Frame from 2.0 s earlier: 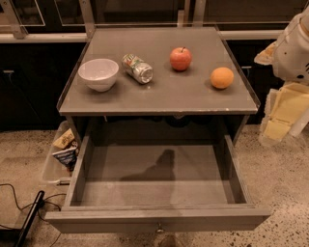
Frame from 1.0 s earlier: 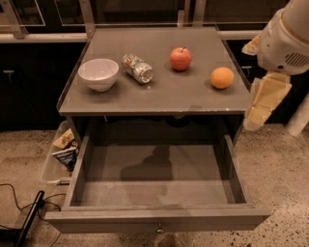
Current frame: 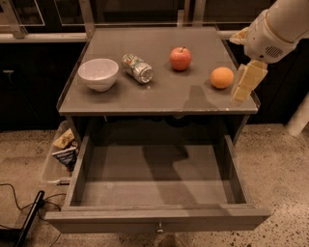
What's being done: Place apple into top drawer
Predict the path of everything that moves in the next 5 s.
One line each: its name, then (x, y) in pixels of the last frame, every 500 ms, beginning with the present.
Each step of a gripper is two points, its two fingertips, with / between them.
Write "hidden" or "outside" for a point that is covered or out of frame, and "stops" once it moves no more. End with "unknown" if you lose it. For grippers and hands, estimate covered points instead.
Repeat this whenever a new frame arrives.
robot gripper: (235, 103)/(231, 40) (221, 96)/(222, 35) (207, 86)/(213, 29) (199, 80)/(207, 28) (192, 77)/(203, 33) (184, 73)/(200, 33) (176, 72)/(193, 36) (172, 72)/(189, 39) (172, 71)/(189, 39) (172, 70)/(186, 43) (173, 68)/(184, 46)

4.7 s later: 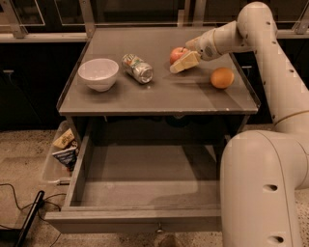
red apple: (181, 59) (179, 59) (178, 60) (178, 59) (176, 57) (191, 56) (206, 55) (215, 65) (214, 97) (210, 124) (202, 139)
robot gripper: (172, 69)/(185, 44) (173, 67)/(183, 47) (173, 65)/(181, 49) (173, 64)/(180, 48) (171, 63)/(177, 47) (186, 64)/(193, 43) (201, 65)/(209, 40) (210, 76)/(218, 48) (209, 110)/(216, 80) (205, 137)/(212, 106) (197, 151)/(204, 123)

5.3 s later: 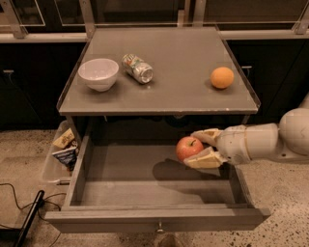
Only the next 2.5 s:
red apple: (190, 150) (179, 161) (174, 165) stops
robot gripper: (185, 162)/(192, 135) (175, 172)/(181, 147) (170, 175)/(177, 151) stops

